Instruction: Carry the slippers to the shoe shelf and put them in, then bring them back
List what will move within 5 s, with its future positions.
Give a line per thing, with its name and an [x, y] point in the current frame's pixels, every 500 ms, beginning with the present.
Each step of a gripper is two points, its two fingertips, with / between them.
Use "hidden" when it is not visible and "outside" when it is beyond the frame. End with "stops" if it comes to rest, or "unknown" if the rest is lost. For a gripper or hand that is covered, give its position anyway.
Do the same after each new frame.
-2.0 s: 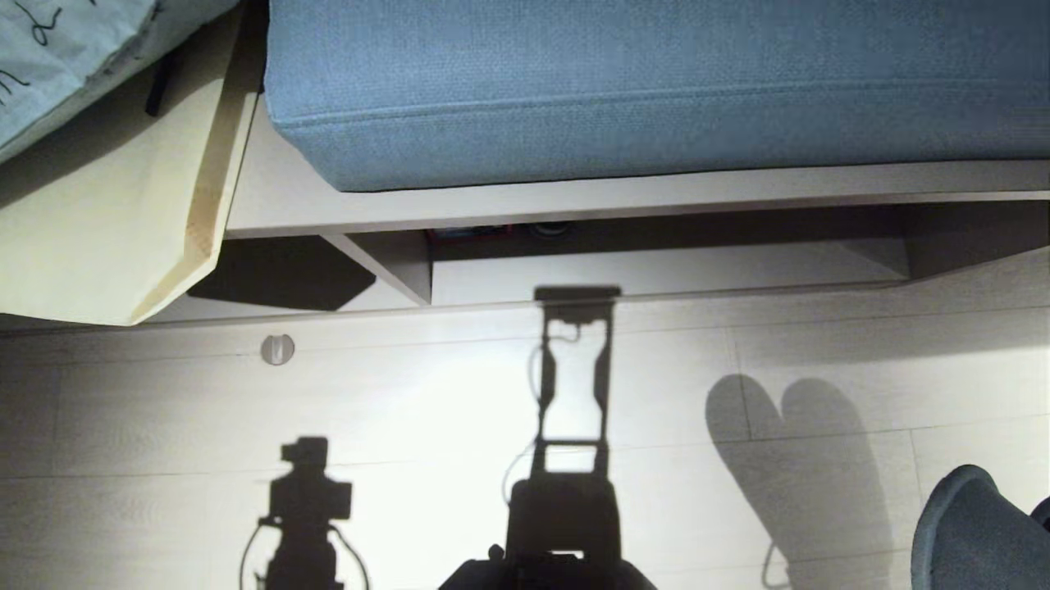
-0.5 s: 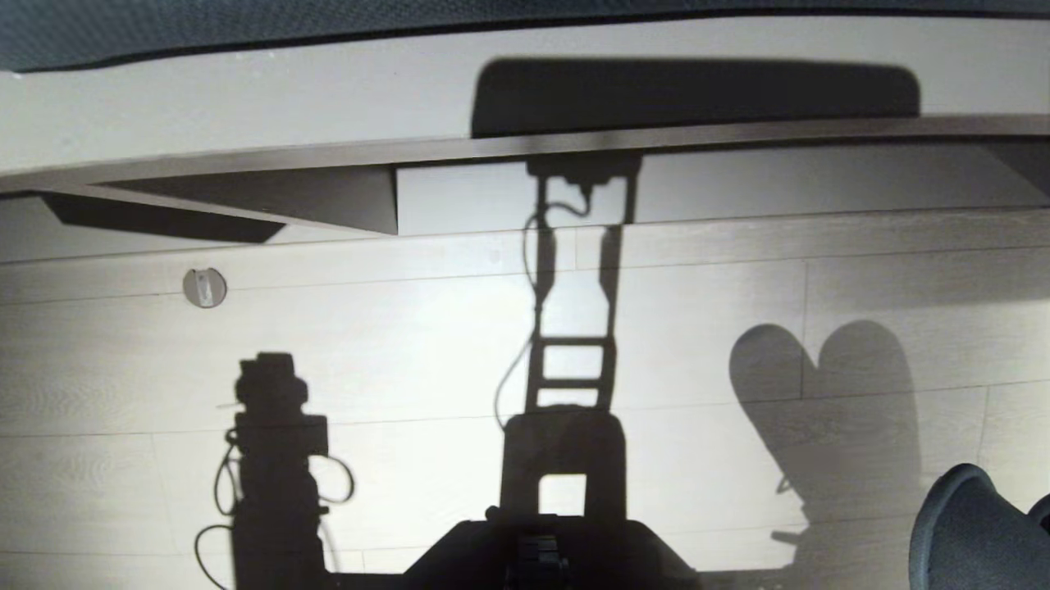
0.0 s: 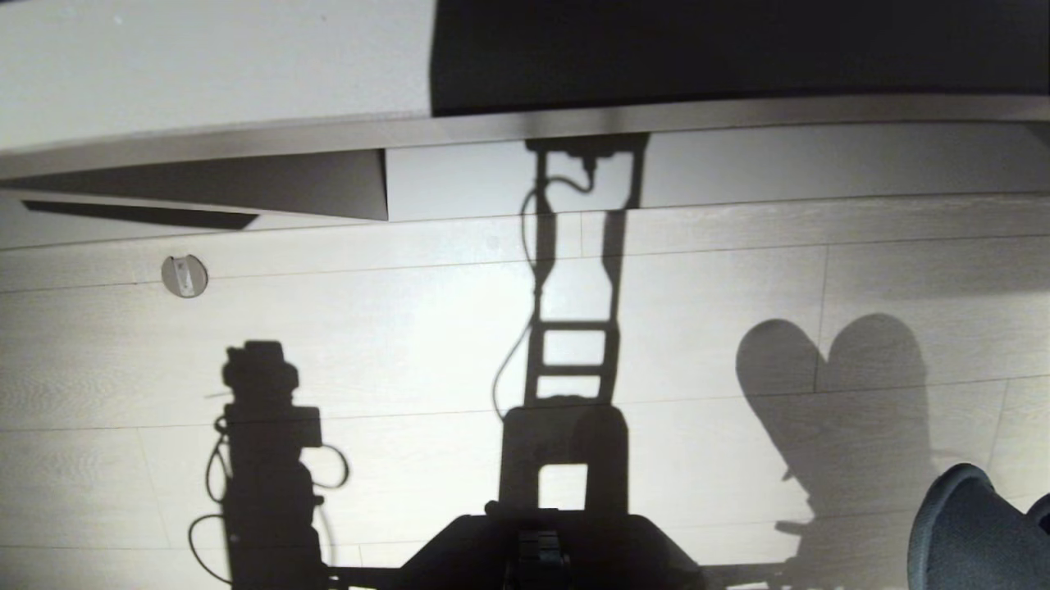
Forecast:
blue-grey slipper: [989, 554] [989, 554] [989, 554] [990, 535] [991, 477] [992, 420] [982, 358] [958, 274] [937, 191] [919, 143] [900, 109]
blue-grey slipper: [1043, 521] [1043, 521] [1043, 521] [1044, 496] [1045, 422] [1046, 348] [1045, 296] [1035, 270] [1020, 231] [1001, 181] [983, 141]
robot's right gripper: outside outside outside outside outside outside [1019, 358]/[1023, 358] [1018, 255]/[1022, 255] [988, 185]/[992, 186] [968, 132]/[972, 132] [946, 88]/[950, 88]

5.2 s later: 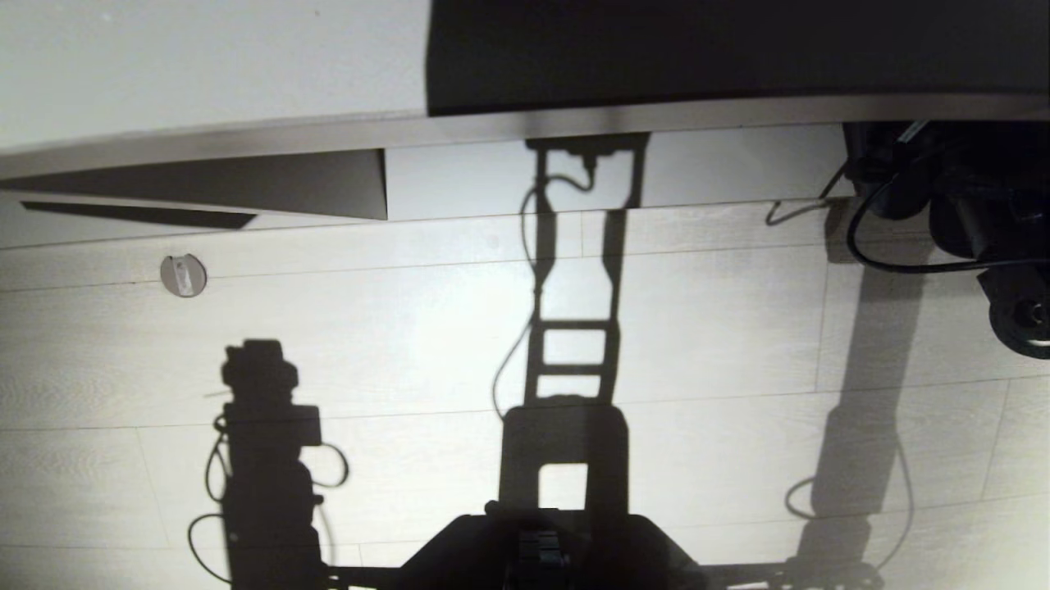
blue-grey slipper: [892, 97] [881, 77] [876, 68] [872, 65] [864, 65] [844, 69] [833, 76] [828, 83] stops
blue-grey slipper: [976, 126] [965, 102] [961, 92] [960, 90] [961, 95] [961, 107] stops
robot's right gripper: [944, 66]/[947, 67] [938, 36]/[941, 36] [941, 33]/[944, 34] [944, 31]/[948, 32] [923, 23]/[981, 36] [916, 17]/[1001, 37] [903, 39]/[997, 61] [909, 47]/[1009, 70] [910, 52]/[1013, 74] [932, 59]/[1044, 82] [961, 85]/outside

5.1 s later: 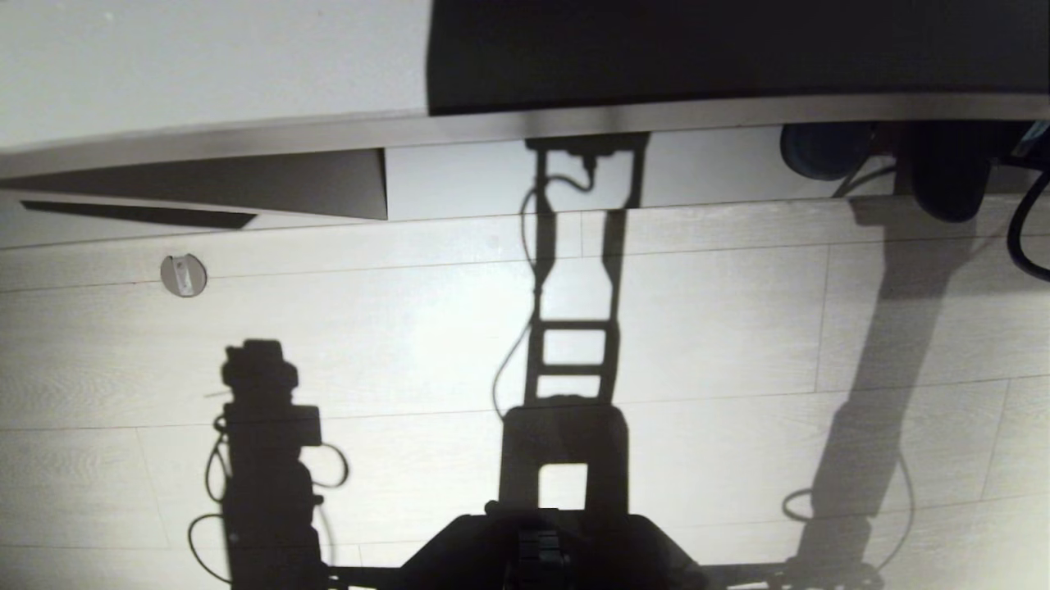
robot's right gripper: [964, 86]/outside [983, 141]/outside [1044, 189]/outside outside outside outside outside outside outside outside outside

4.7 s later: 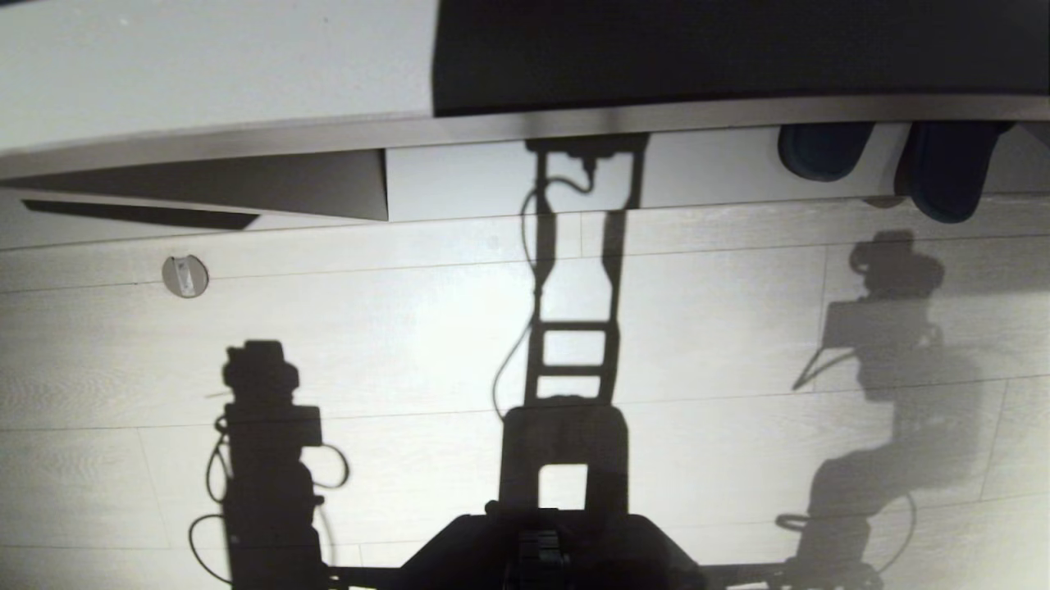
robot's right gripper: outside outside [1023, 332]/[1026, 332] [973, 275]/[1024, 277] [934, 242]/[1028, 246] [924, 215]/[1029, 228] [921, 185]/[1025, 205] [899, 148]/[998, 169] [880, 119]/[977, 138] [865, 102]/[960, 120] [867, 70]/[964, 85]

